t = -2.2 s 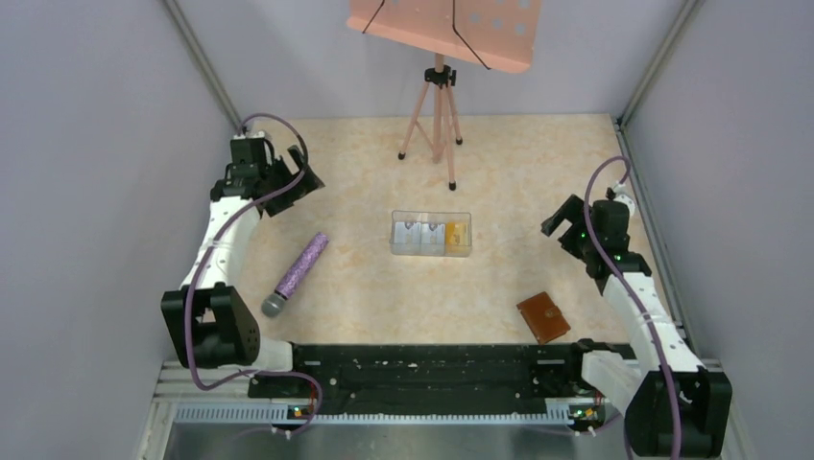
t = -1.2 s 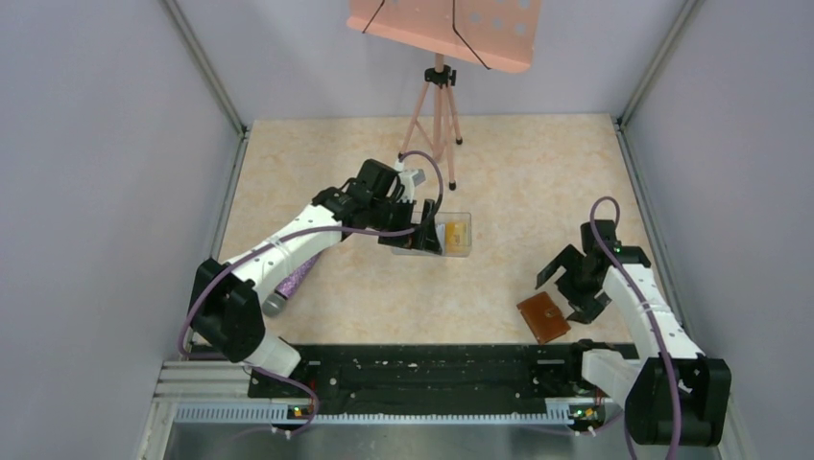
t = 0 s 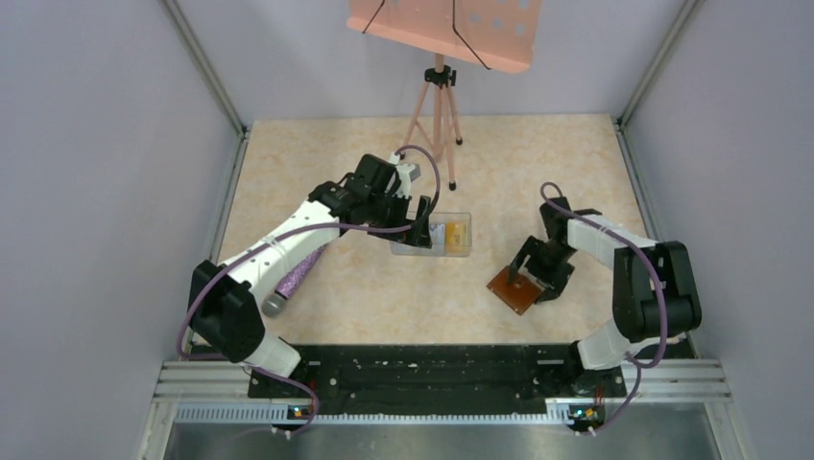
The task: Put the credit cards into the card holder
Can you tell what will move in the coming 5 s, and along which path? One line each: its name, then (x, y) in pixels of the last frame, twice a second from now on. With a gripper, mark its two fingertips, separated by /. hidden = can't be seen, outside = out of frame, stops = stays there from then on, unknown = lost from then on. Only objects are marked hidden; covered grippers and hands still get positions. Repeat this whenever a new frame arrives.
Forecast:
brown leather card holder: (516, 290) (494, 291) (474, 293) (471, 296) (469, 295) (466, 294) stops
robot's left gripper: (399, 237)/(430, 244) (397, 239)/(427, 246) (398, 249)/(428, 254) (409, 276)/(434, 275) (427, 297)/(444, 293) (441, 299)/(456, 295) (412, 299)/(435, 302) (415, 303)/(438, 303) (438, 281)/(458, 277) (436, 285)/(457, 276) (424, 298)/(446, 292)
robot's right gripper: (510, 283)/(535, 300) (504, 280)/(520, 285) (490, 287)/(495, 287) (480, 290)/(496, 291) (485, 304)/(498, 309) (478, 292)/(489, 297) (476, 279)/(493, 284) (481, 290)/(501, 296) (480, 267)/(499, 274) (479, 289)/(495, 294) (476, 293)/(489, 299)

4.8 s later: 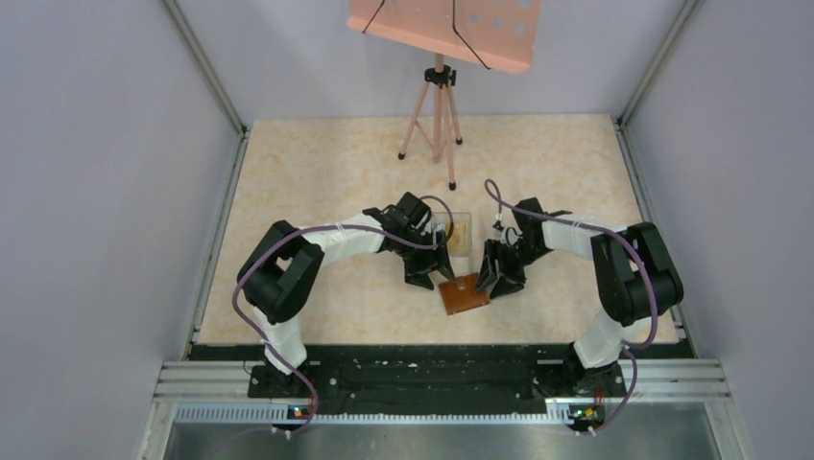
brown leather card holder: (464, 294) (457, 292) (450, 290) (448, 290) (448, 290) (447, 289) (445, 287) (446, 286) (452, 279) (450, 259) (445, 242)
robot's left gripper: (434, 287)/(455, 280) (421, 305)/(443, 298) (416, 310)/(437, 305) (402, 312)/(426, 310) (403, 309)/(423, 306) (419, 294)/(436, 291) (423, 290)/(434, 288) (434, 277)/(443, 275) (445, 275)/(445, 275) (438, 245)/(438, 245) (427, 234)/(427, 234)
robot's right gripper: (476, 290)/(490, 296) (466, 298)/(479, 303) (457, 304)/(472, 309) (463, 288)/(482, 293) (471, 306)/(485, 310) (456, 296)/(468, 300) (454, 295)/(462, 298) (455, 302)/(461, 305) (458, 301)/(467, 304) (468, 238)/(482, 249) (464, 240)/(470, 254)

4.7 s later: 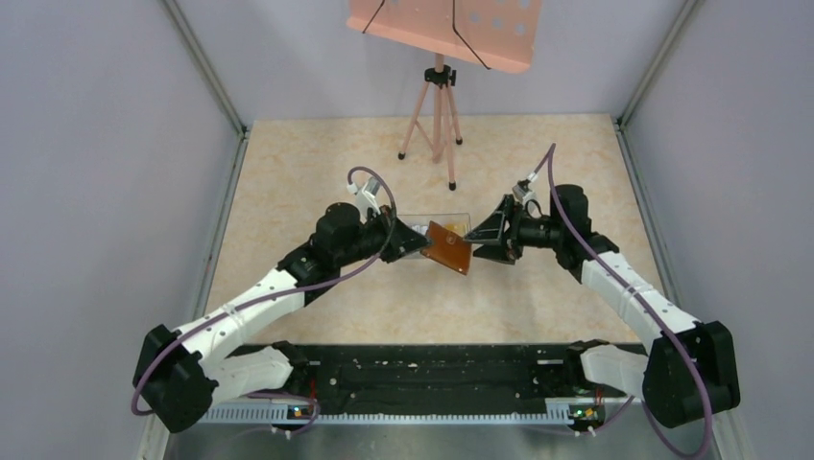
brown leather card holder: (446, 248) (444, 238) (445, 229) (446, 245) (447, 273) (441, 267) (423, 254) (415, 247) (415, 235) (416, 226) (419, 230)
robot's left gripper: (432, 240)/(432, 240) (427, 232)/(427, 232) (414, 237)/(431, 225) (404, 237)/(430, 235) (434, 262)/(444, 260) (439, 263)/(439, 263) (419, 252)/(419, 252) (406, 246)/(406, 246) (405, 235)/(405, 235) (407, 225)/(408, 224) (395, 230)/(415, 220)
robot's right gripper: (464, 237)/(473, 251) (456, 245)/(460, 257) (449, 240)/(449, 241) (466, 263)/(466, 263) (460, 279)/(461, 279) (456, 273)/(457, 274) (450, 238)/(467, 244) (451, 230)/(466, 241) (431, 237)/(442, 247) (418, 229)/(418, 229) (424, 234)/(425, 234)

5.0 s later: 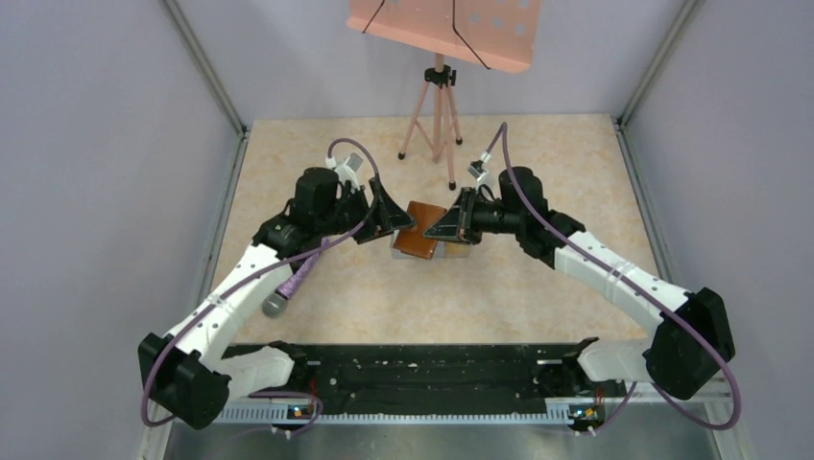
brown leather card holder: (420, 230) (420, 233) (415, 230) (414, 232) (416, 237) (422, 248) (427, 255) stops
robot's left gripper: (394, 230)/(414, 220) (383, 215)/(410, 214) (385, 220)/(409, 222) (394, 228)/(407, 230) (397, 235)/(404, 235) (361, 248)/(371, 248) (382, 238)/(397, 234) (399, 251)/(417, 253) (395, 251)/(408, 253) (404, 252)/(411, 253) (405, 253)/(408, 253)
robot's right gripper: (425, 234)/(425, 234) (424, 234)/(425, 234) (419, 231)/(419, 232) (414, 233)/(415, 233) (418, 240)/(418, 240) (425, 247)/(426, 247) (432, 258)/(432, 258) stops

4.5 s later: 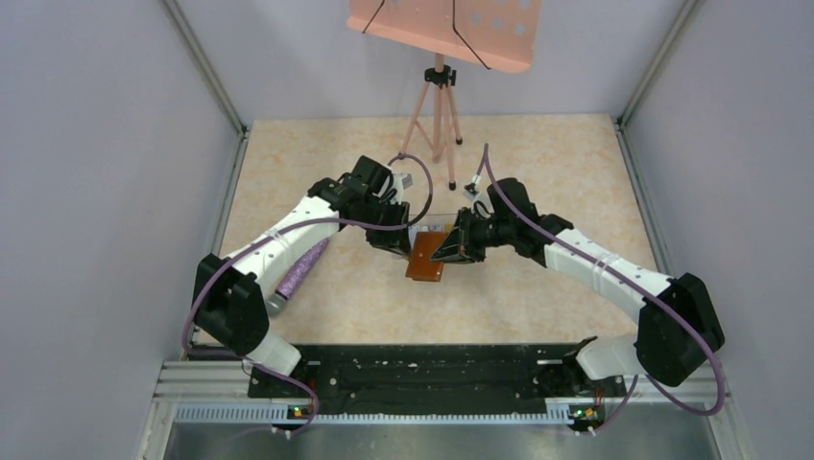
brown leather card holder: (427, 257) (427, 255) (426, 253) (424, 247) (428, 225) (431, 258) (433, 255) (437, 250) stops
robot's left gripper: (404, 252)/(411, 253) (405, 253)/(408, 253) (406, 254)/(407, 254) (403, 234)/(403, 234) (407, 215)/(407, 215) (411, 231)/(411, 231) (415, 223)/(415, 223) (419, 222)/(419, 222) (420, 222)/(420, 222) (404, 208)/(419, 216) (402, 218)/(415, 224)
robot's right gripper: (432, 259)/(432, 259) (431, 257)/(432, 257) (431, 256)/(431, 256) (430, 249)/(449, 257) (438, 229)/(460, 229) (434, 218)/(455, 214) (425, 238)/(442, 234) (427, 241)/(450, 232) (428, 235)/(438, 230) (441, 232)/(441, 232) (450, 220)/(450, 220)

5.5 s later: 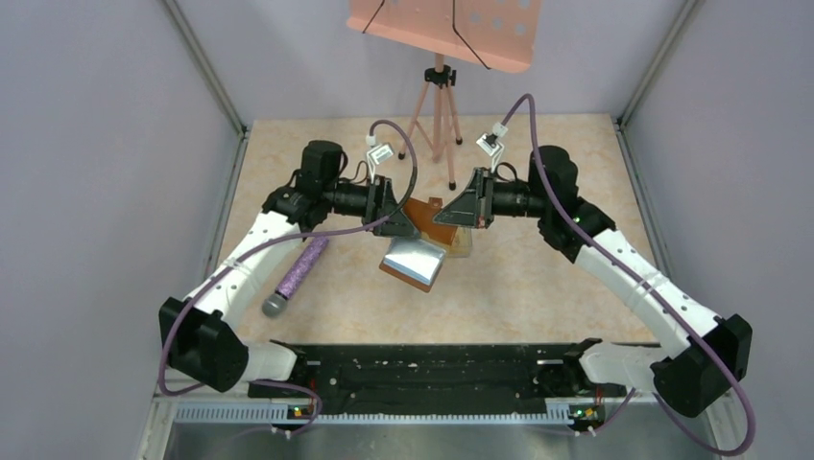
robot's left gripper: (414, 228)/(420, 233) (417, 232)/(417, 232) (411, 224)/(416, 229) (381, 232)/(393, 237) (386, 243)/(394, 247) (392, 245)/(398, 249) (394, 250)/(401, 253) (398, 244)/(402, 246) (404, 237)/(411, 241) (406, 235)/(418, 240) (412, 230)/(416, 234)
robot's right gripper: (433, 217)/(433, 217) (430, 216)/(436, 217) (432, 222)/(432, 222) (436, 229)/(436, 229) stops

